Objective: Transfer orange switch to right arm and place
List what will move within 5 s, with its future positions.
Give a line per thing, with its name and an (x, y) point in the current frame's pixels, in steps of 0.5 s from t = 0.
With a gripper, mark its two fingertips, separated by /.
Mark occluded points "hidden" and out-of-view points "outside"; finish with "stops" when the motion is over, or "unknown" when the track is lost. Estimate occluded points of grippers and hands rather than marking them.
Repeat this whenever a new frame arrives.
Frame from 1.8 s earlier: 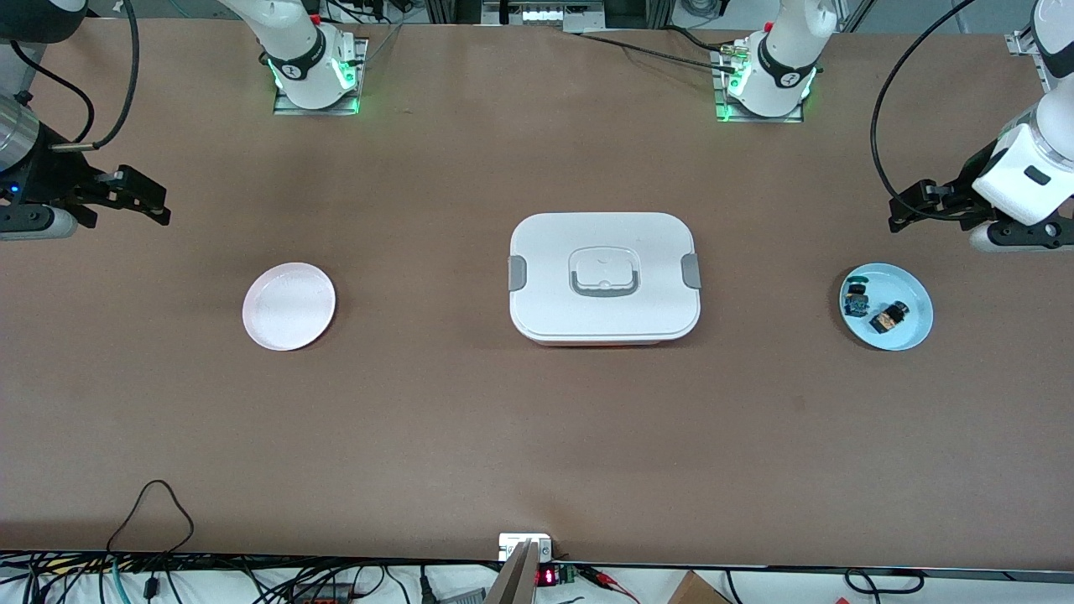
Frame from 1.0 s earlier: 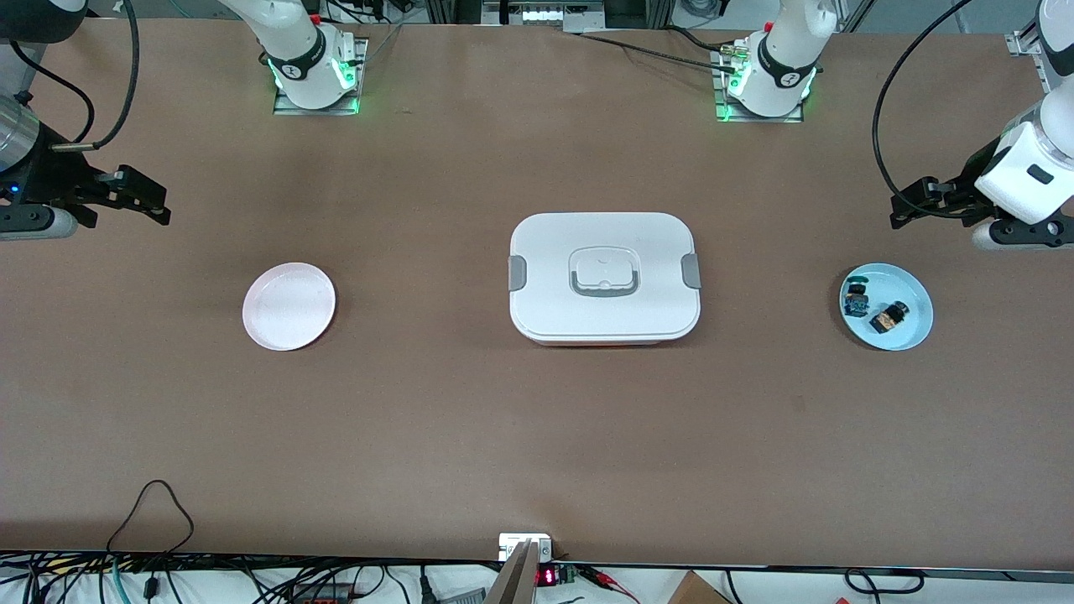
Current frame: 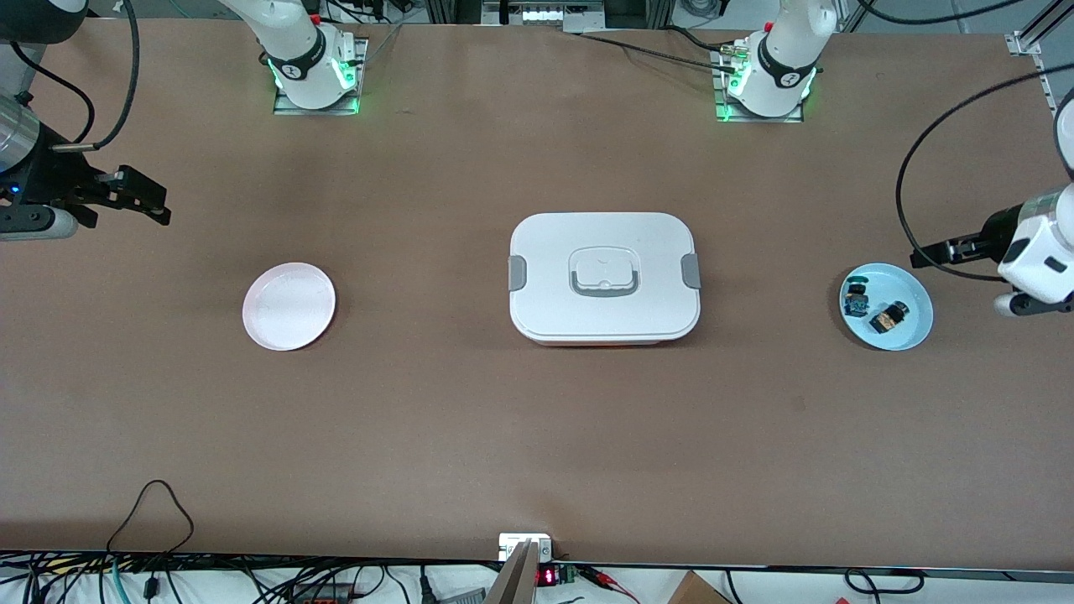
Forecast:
orange and black switch: (889, 317) (889, 317) (889, 317) (889, 317) (889, 317) (889, 317) (908, 321) (901, 314) (831, 311) (730, 292) (637, 269)
robot's left gripper: (914, 261)/(972, 251) (915, 315)/(959, 291) (896, 335)/(933, 312) (886, 333)/(921, 310) (881, 330)/(913, 307) (877, 326)/(902, 309) (893, 330)/(922, 317) (911, 315)/(948, 319) (827, 306)/(847, 334) (724, 275)/(726, 318) (620, 243)/(618, 294)
robot's right gripper: (97, 221)/(164, 219) (97, 221)/(164, 219) (97, 221)/(165, 219) (98, 221)/(165, 219) (98, 222)/(165, 220) (99, 222)/(165, 220) (99, 222)/(165, 220) (99, 222)/(166, 220) (101, 222)/(168, 220) (110, 219)/(176, 216) (200, 216)/(249, 203)

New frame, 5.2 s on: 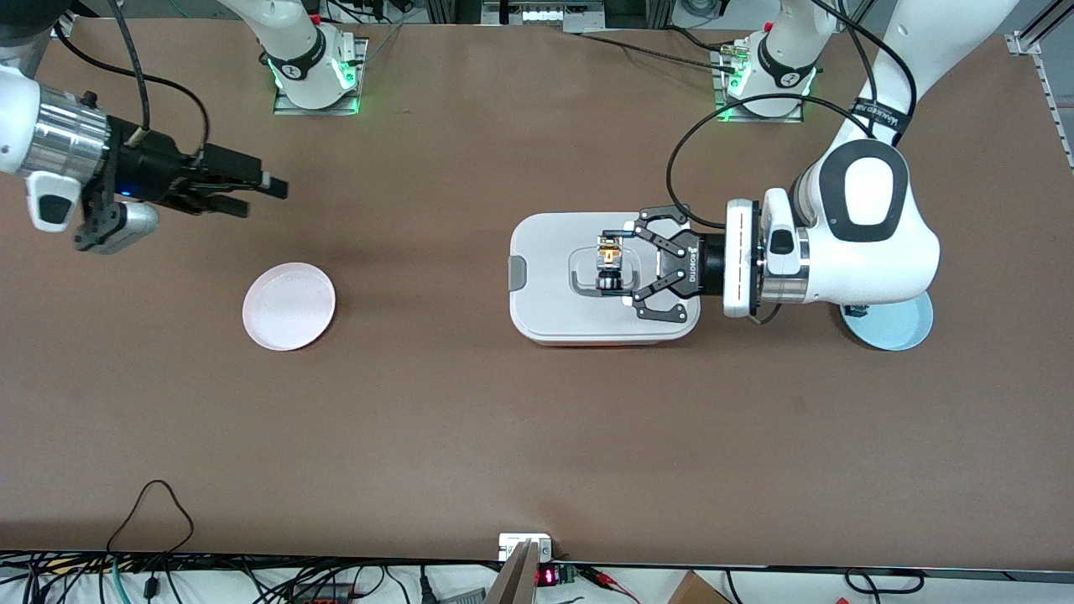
orange and black switch: (609, 263) (577, 258) (563, 254) (551, 249) (536, 241) (519, 232) stops
robot's left gripper: (602, 239)/(601, 290) (575, 235)/(575, 288) (555, 234)/(556, 285) (545, 228)/(545, 279) (536, 223)/(537, 274) (512, 205)/(512, 258) stops
robot's right gripper: (246, 211)/(283, 194) (355, 194)/(354, 183) (452, 192)/(448, 188) (498, 194)/(490, 193) (525, 216)/(519, 212) (533, 226)/(526, 220) (539, 223)/(533, 215) (532, 229)/(525, 222) (528, 228)/(521, 220) stops

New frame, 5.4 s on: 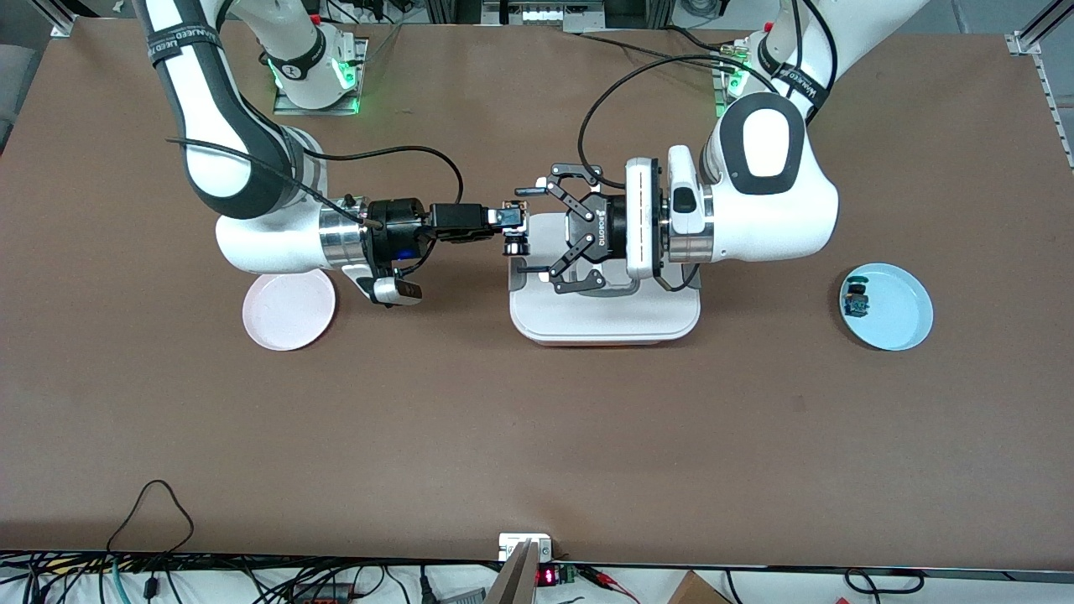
orange and black switch: (515, 228) (495, 232) (423, 236) (364, 253) (314, 276) (264, 298) (277, 296) (290, 294) stops
robot's left gripper: (516, 197)/(517, 268) (570, 178)/(568, 250) (617, 196)/(628, 259) (701, 218)/(732, 268) (787, 206)/(842, 239) (873, 223)/(947, 231) (887, 234)/(956, 234) (885, 222)/(953, 221) stops
robot's right gripper: (525, 222)/(524, 217) (510, 227)/(510, 221) (428, 230)/(429, 222) (346, 242)/(355, 233) (257, 271)/(270, 255) (247, 306)/(256, 286) (268, 309)/(273, 291) (278, 304)/(283, 287) (275, 309)/(279, 292) (272, 316)/(279, 285) (236, 326)/(251, 282)

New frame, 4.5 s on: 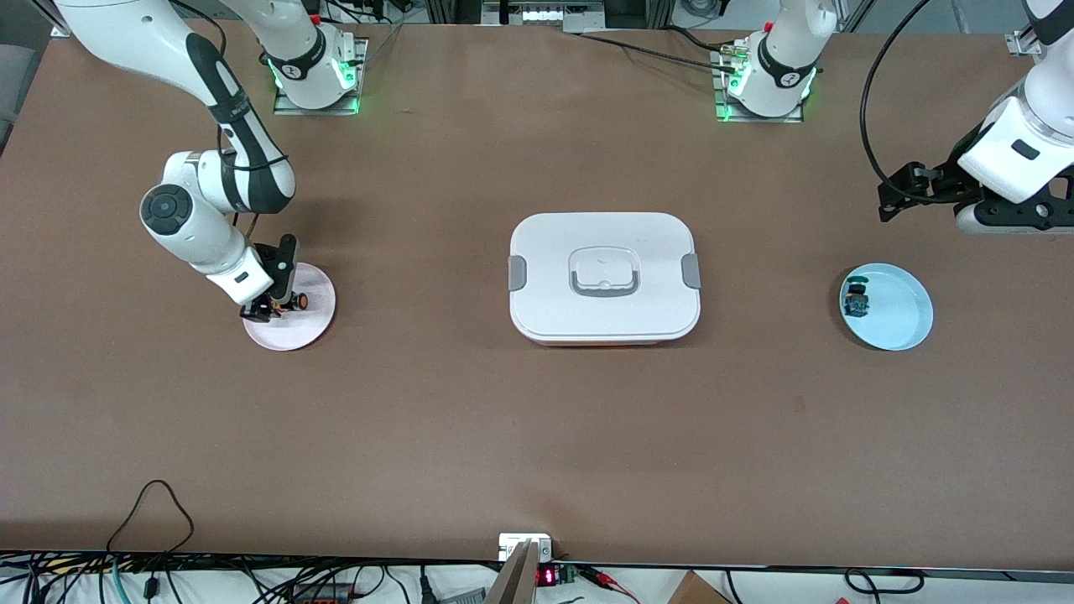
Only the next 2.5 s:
robot's right gripper: (272, 315)/(279, 286) (238, 325)/(253, 282) (188, 320)/(226, 274) (213, 265)/(266, 242) (132, 234)/(197, 226) (74, 230)/(143, 229)

